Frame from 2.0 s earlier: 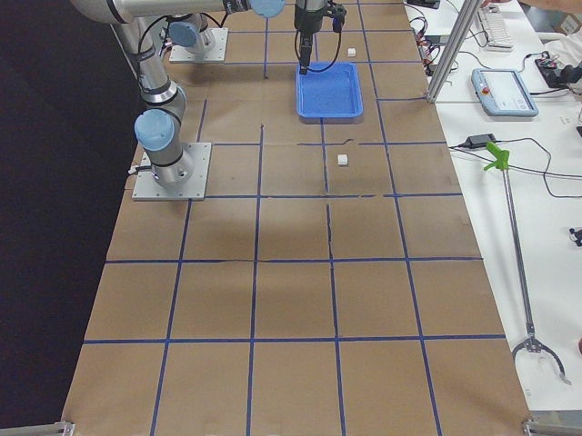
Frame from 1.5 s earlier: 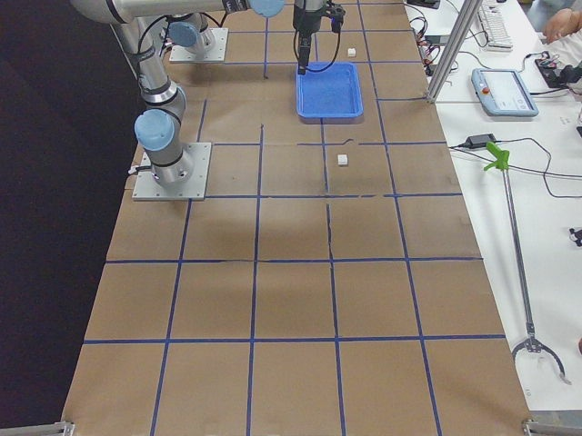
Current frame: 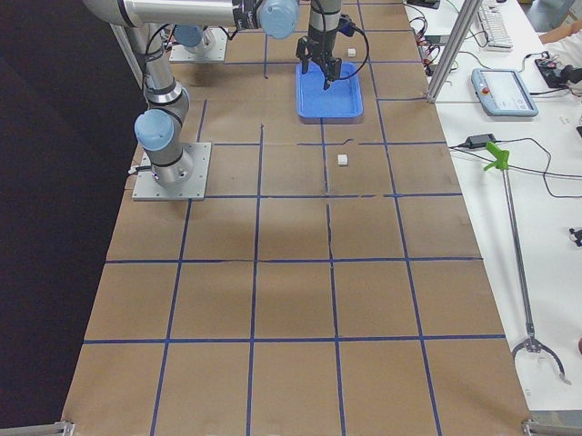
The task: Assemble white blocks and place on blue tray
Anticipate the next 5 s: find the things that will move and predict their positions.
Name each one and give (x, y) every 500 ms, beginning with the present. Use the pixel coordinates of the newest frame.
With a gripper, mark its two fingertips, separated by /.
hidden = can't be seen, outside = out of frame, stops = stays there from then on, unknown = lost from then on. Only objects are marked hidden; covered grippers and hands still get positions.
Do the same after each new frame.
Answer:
white block: (351, 52) hidden hidden (351, 52) (351, 52) hidden hidden hidden hidden hidden (323, 89)
robot's left gripper: outside/(317, 4) (342, 20)/(344, 31) (347, 39)/(348, 51) (348, 45)/(350, 56) (351, 47)/(353, 58) (351, 52)/(352, 57) (351, 48)/(351, 52) (338, 44)/(337, 48) (333, 55)/(328, 58) (332, 78)/(324, 80) (328, 91)/(320, 92)
robot's right gripper: (306, 75)/(326, 89) (319, 105)/(348, 110) (340, 123)/(368, 122) (348, 141)/(374, 140) (339, 157)/(364, 156) (328, 159)/(351, 158) (327, 160)/(350, 157) (328, 159)/(350, 156) (330, 158)/(348, 156) stops

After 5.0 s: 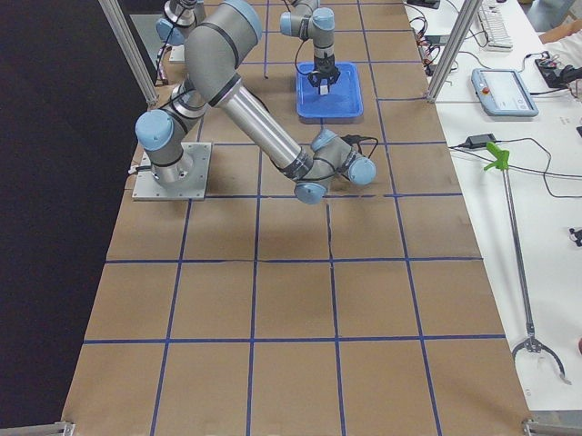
robot's left gripper: (328, 91)/(320, 92) (328, 90)/(320, 91) (330, 89)/(317, 91) (333, 77)/(315, 80) (324, 40)/(304, 42) (309, 7)/(289, 9) outside/(289, 3) outside outside outside outside
robot's right gripper: (334, 159)/(346, 157) (339, 158)/(348, 157) (343, 148)/(352, 147) (335, 131)/(344, 131) (333, 112)/(341, 112) (330, 90)/(338, 90) (324, 91)/(332, 91) (320, 93)/(328, 93) stops

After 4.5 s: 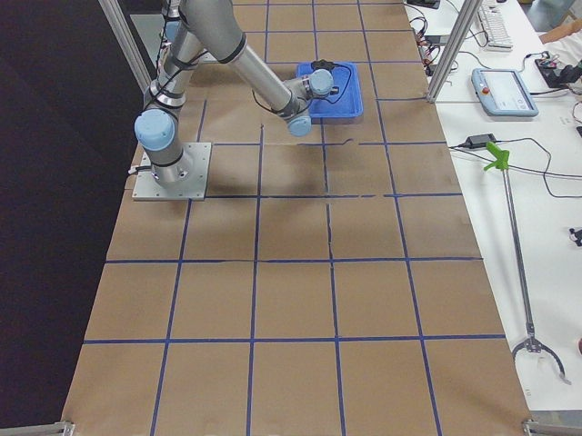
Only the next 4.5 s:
robot's right gripper: (317, 92)/(325, 92) (318, 92)/(326, 92) (318, 93)/(325, 93) (317, 93)/(326, 93) (314, 91)/(333, 92) (330, 84)/(350, 89) (337, 81)/(356, 91) (323, 83)/(334, 101) (308, 72)/(310, 90) (306, 60)/(306, 78)

